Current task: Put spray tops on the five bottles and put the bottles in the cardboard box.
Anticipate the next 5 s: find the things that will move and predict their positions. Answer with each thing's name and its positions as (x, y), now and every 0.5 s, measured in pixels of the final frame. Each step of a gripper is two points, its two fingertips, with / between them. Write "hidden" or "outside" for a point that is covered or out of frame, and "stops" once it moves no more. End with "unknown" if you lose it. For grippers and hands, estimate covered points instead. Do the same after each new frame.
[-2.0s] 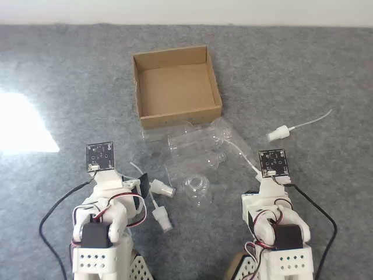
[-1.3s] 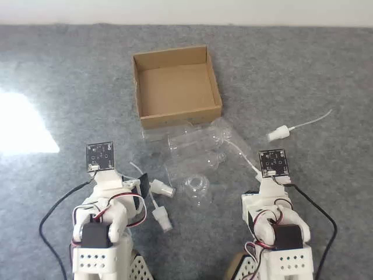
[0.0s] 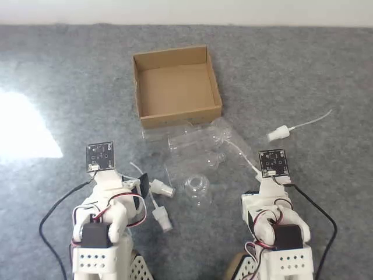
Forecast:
right gripper: (260, 188)/(269, 187) (260, 188)/(269, 187) (260, 188)/(269, 187) (253, 188)/(262, 186) (270, 174)/(280, 173) (275, 161)/(283, 160) (254, 168)/(268, 157) (216, 188)/(237, 165) (195, 195)/(218, 170) (187, 198)/(211, 173) (185, 199)/(209, 175)

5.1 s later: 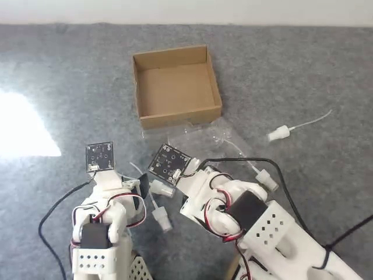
clear plastic bottle: hidden hidden hidden hidden hidden hidden hidden hidden (234, 165) (238, 163) (244, 160)
left gripper: (108, 175)/(146, 173) (108, 175)/(146, 173) (108, 175)/(146, 173) (107, 174)/(145, 173) (102, 172)/(140, 169) (97, 169)/(136, 165) (94, 165)/(131, 163) (98, 155)/(130, 168) (106, 153)/(129, 179) (117, 156)/(136, 186) (128, 160)/(144, 190)
right gripper: (184, 199)/(209, 175) (185, 200)/(206, 180) (186, 200)/(206, 181) (192, 195)/(213, 176) (195, 191)/(217, 173) (199, 187)/(221, 170) (203, 184)/(225, 167) (209, 180)/(231, 164) (218, 171)/(242, 156) (225, 165)/(249, 151) (231, 160)/(254, 148)

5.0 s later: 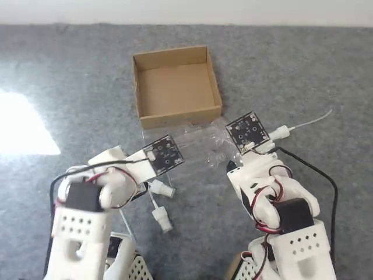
white spray top with tube: (156, 186) (156, 186) (156, 186) (156, 187) (152, 183) (145, 176) (138, 169) stops
left gripper: (128, 160)/(144, 190) (139, 169)/(149, 196) (147, 174)/(154, 199) (152, 177)/(158, 199) (148, 175)/(155, 195) (140, 169)/(148, 187) (131, 164)/(141, 180) (131, 163)/(142, 177) (136, 162)/(149, 177) (140, 161)/(153, 178) (140, 162)/(152, 179)

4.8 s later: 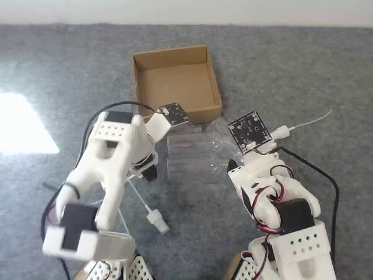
white spray top with tube: (138, 169) (137, 170) (136, 171) (137, 172) (135, 165) (133, 157) hidden hidden (120, 106) (115, 113) (105, 117)
left gripper: (141, 162)/(153, 179) (139, 162)/(151, 179) (139, 164)/(150, 181) (140, 166)/(150, 183) (138, 160)/(148, 176) (133, 149)/(145, 163) (126, 134)/(142, 145) (119, 115)/(139, 120) (111, 101)/(134, 101) (102, 109)/(127, 103) (90, 114)/(116, 105)
right gripper: (231, 159)/(255, 147) (231, 159)/(255, 147) (231, 159)/(255, 147) (231, 159)/(255, 147) (231, 159)/(255, 147) (231, 159)/(255, 147) (227, 162)/(251, 149) (217, 168)/(241, 153) (207, 174)/(230, 158) (197, 183)/(219, 166) (192, 186)/(213, 169)

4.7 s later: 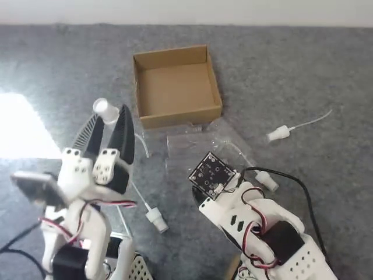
white spray top with tube: (113, 116) (100, 118) (86, 119) (75, 121) (77, 120) (80, 120) (99, 124) (126, 130) (134, 133) (132, 134) (132, 137)
left gripper: (98, 113)/(125, 104) (85, 115)/(110, 105) (71, 117)/(95, 105) (61, 118)/(84, 106) (63, 118)/(86, 105) (64, 118)/(90, 104) (83, 122)/(113, 110) (109, 126)/(143, 119) (117, 129)/(151, 124) (114, 131)/(149, 126) (116, 133)/(150, 129)
right gripper: (194, 186)/(215, 169) (190, 187)/(212, 169) (187, 187)/(208, 169) (184, 188)/(205, 169) (185, 188)/(206, 169) (181, 178)/(203, 159) (171, 176)/(192, 156) (163, 184)/(183, 162) stops

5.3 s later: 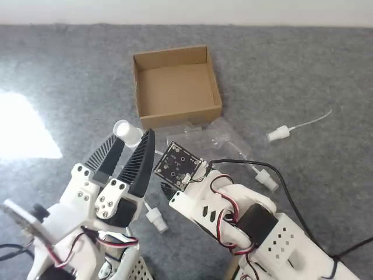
clear plastic bottle: hidden hidden hidden hidden (185, 170) (187, 169) (190, 168) (191, 168) stops
white spray top with tube: (133, 136) (137, 136) (146, 136) (156, 137) (175, 146) (185, 153) (188, 163) (186, 161) (186, 159) (189, 157) (193, 156)
left gripper: (117, 133)/(151, 129) (122, 132)/(154, 128) (132, 129)/(162, 128) (144, 128)/(171, 129) (165, 136)/(190, 141) (180, 140)/(199, 152) (181, 139)/(205, 162) (172, 135)/(204, 157) (166, 132)/(203, 153) (165, 131)/(203, 152) (163, 130)/(202, 151)
right gripper: (161, 183)/(182, 160) (161, 183)/(182, 160) (164, 179)/(185, 158) (167, 176)/(188, 155) (174, 174)/(194, 150) (176, 172)/(197, 146) (178, 173)/(199, 146) (178, 173)/(198, 146) (179, 172)/(198, 146) (180, 172)/(200, 145) (181, 172)/(202, 145)

